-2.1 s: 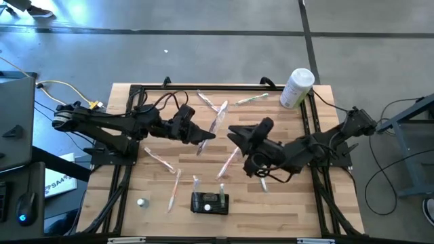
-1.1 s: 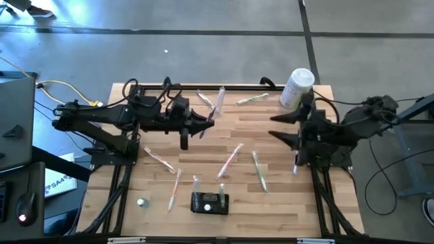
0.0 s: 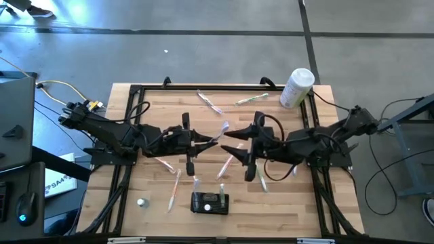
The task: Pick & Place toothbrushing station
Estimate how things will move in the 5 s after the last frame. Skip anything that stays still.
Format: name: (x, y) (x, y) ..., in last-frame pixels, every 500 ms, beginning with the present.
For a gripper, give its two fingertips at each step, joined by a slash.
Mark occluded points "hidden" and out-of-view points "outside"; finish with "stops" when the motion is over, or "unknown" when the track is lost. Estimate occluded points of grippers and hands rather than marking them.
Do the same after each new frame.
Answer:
wrapped purple toothbrush: (217, 136) (217, 138) (218, 139) (218, 140) (242, 150) (245, 169) (243, 189) (239, 199) (233, 202) (227, 205) (225, 206)
robot's left gripper: (218, 140)/(218, 141) (219, 140)/(219, 142) (219, 140)/(219, 142) (219, 142)/(219, 146) (218, 138)/(220, 151) (214, 156)/(215, 170) (198, 181)/(195, 197) (180, 202)/(174, 218) (172, 210)/(164, 226) stops
robot's right gripper: (221, 145)/(224, 134) (217, 140)/(219, 129) (215, 139)/(216, 136) (216, 142)/(216, 141) (239, 150)/(239, 149) (261, 175)/(261, 174) (250, 187)/(251, 187) (232, 201)/(232, 200) (228, 201)/(229, 201) (224, 203)/(225, 202) (222, 203)/(222, 202)

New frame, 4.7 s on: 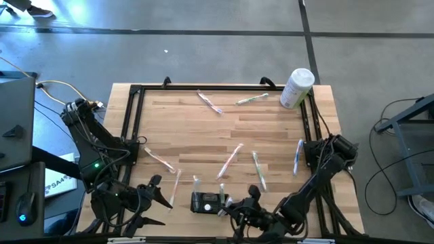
robot's right gripper: (222, 206)/(222, 205) (223, 199)/(223, 199) (220, 201)/(220, 200) (219, 201)/(219, 201) (217, 203)/(218, 202) (216, 212)/(218, 207) (220, 213)/(223, 206) (240, 218)/(242, 214) (281, 193)/(281, 193) (290, 179)/(290, 179) (293, 174)/(293, 174)

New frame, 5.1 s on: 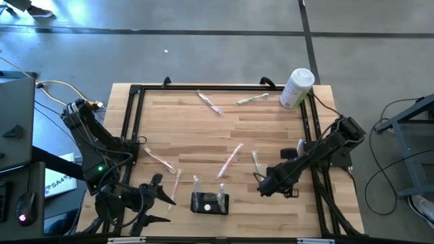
wrapped blue toothbrush: (297, 157) (297, 157) (297, 157) (297, 157) (297, 157) (297, 157) (291, 152) (276, 142) (260, 131) (254, 133) (248, 136)
robot's left gripper: (177, 205)/(171, 221) (192, 183)/(193, 198) (212, 188)/(214, 201) (214, 189)/(215, 201) (214, 188)/(215, 201) (214, 189)/(215, 201) (214, 189)/(215, 201) (217, 189)/(217, 201) (218, 164)/(218, 172) (231, 144)/(230, 146) (233, 140)/(234, 141)
robot's right gripper: (293, 170)/(293, 170) (307, 160)/(307, 160) (301, 163)/(300, 161) (301, 167)/(294, 162) (300, 171)/(293, 167) (298, 168)/(293, 166) (294, 165)/(293, 165) (280, 153)/(280, 153) (255, 146)/(255, 146) (239, 153)/(239, 152) (238, 156)/(238, 156)

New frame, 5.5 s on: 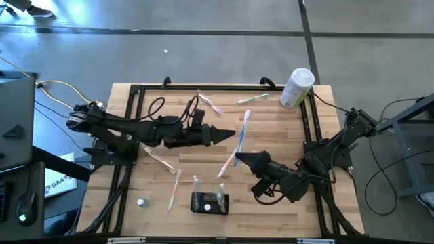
wrapped blue toothbrush: (241, 138) (235, 138) (234, 138) (234, 138) (233, 139) (233, 140) (223, 138) (194, 158) (189, 170) (192, 179) (194, 188)
robot's left gripper: (234, 131)/(236, 132) (238, 132)/(240, 132) (239, 130)/(241, 130) (241, 131)/(243, 131) (242, 131)/(243, 131) (242, 133)/(243, 133) (237, 131)/(237, 131) (203, 154)/(204, 155) (191, 178)/(191, 179) (196, 184)/(197, 185) (199, 180)/(200, 181)
robot's right gripper: (236, 154)/(236, 154) (230, 155)/(229, 155) (229, 155)/(229, 155) (229, 155)/(229, 155) (229, 155)/(229, 155) (230, 159)/(230, 157) (239, 154)/(242, 146) (248, 154)/(254, 145) (259, 148)/(264, 138) (258, 162)/(261, 151) (258, 162)/(261, 152)

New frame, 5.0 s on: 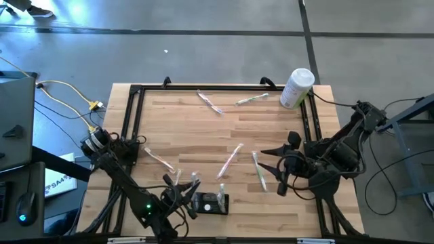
wrapped blue toothbrush: (194, 188) (195, 188) (196, 189) (196, 189) (197, 190) (197, 190) (197, 189) (199, 191) (201, 191) stops
robot's left gripper: (199, 180)/(200, 181) (200, 181)/(201, 182) (201, 182)/(201, 183) (202, 184)/(203, 185) (202, 185)/(203, 186) (201, 184)/(204, 187) (200, 183)/(206, 190) (202, 184)/(208, 192) stops

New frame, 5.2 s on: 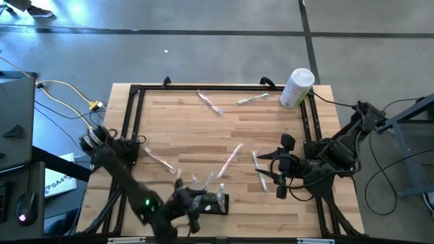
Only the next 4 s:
robot's left gripper: (208, 190)/(213, 200) (208, 169)/(212, 179) (206, 169)/(210, 176) (207, 174)/(212, 181) (207, 175)/(213, 182) (208, 180)/(211, 183) (209, 183)/(209, 183) stops

